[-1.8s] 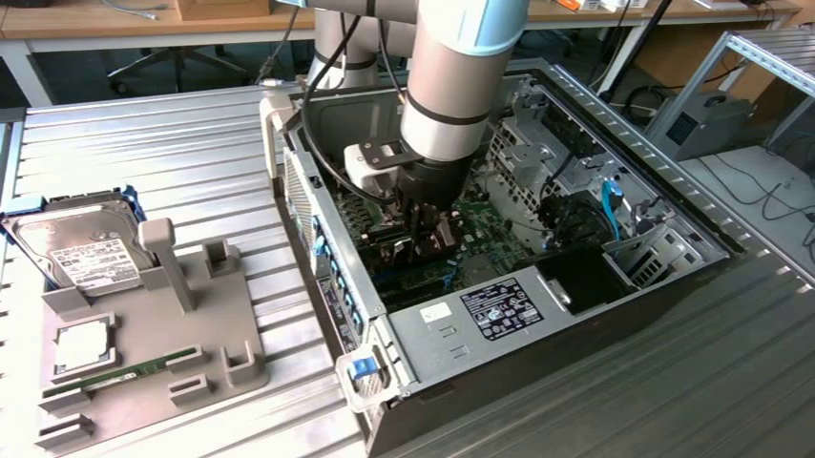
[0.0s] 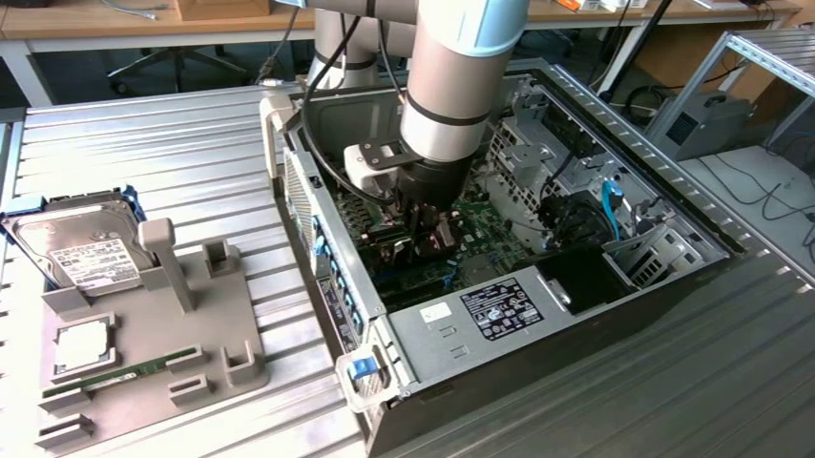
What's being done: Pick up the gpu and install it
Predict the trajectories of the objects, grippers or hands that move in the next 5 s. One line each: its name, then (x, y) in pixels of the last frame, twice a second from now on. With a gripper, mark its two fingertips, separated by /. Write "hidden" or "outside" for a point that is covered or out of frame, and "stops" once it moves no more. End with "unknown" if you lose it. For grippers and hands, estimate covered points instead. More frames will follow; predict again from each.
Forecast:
gripper: (408, 245)/(413, 256) (408, 245)/(413, 256) (408, 245)/(413, 256) (407, 243)/(415, 258) (407, 242)/(415, 258) (408, 238)/(416, 253) (410, 234)/(418, 249) stops

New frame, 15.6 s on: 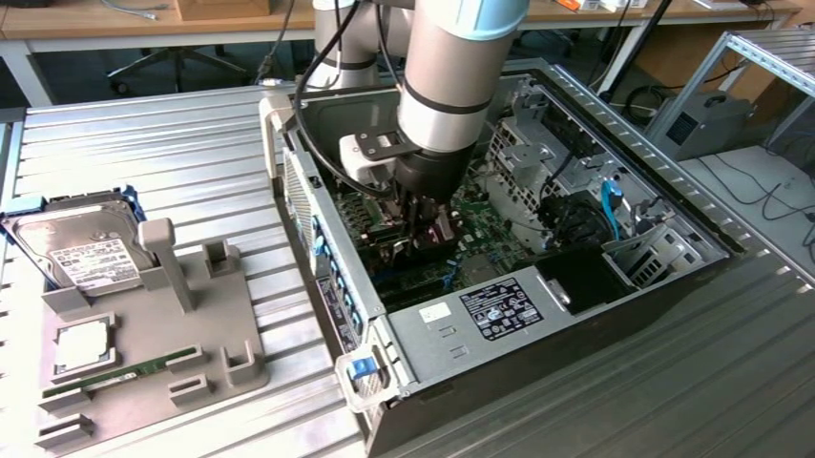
gripper: (406, 240)/(412, 250) (406, 239)/(412, 251) (405, 236)/(413, 251) (407, 229)/(415, 245) (409, 220)/(417, 236) (412, 209)/(420, 224) (414, 201)/(422, 217) (414, 201)/(422, 217) (414, 201)/(422, 217) (415, 204)/(421, 214) (418, 209)/(418, 209)

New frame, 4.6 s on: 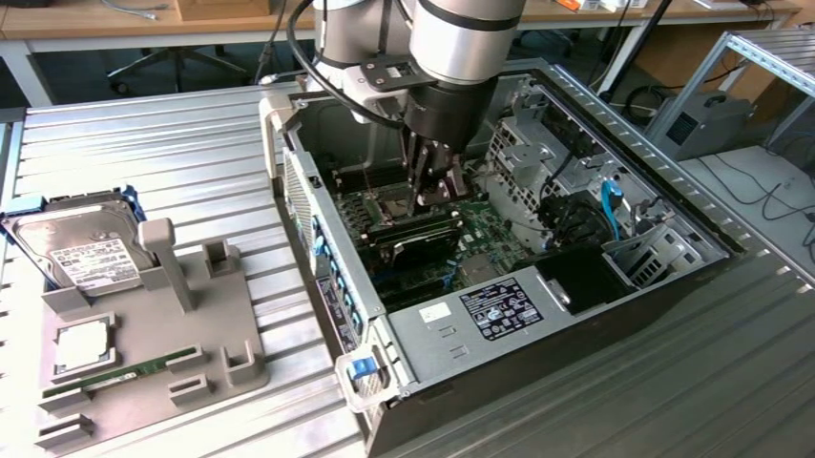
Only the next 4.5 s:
gripper: (416, 205)/(420, 213) (418, 209)/(418, 209) (417, 211)/(418, 211) (415, 219)/(415, 219) (414, 225)/(414, 225) (413, 228)/(413, 228) (412, 227)/(412, 227) (411, 227)/(411, 227) stops

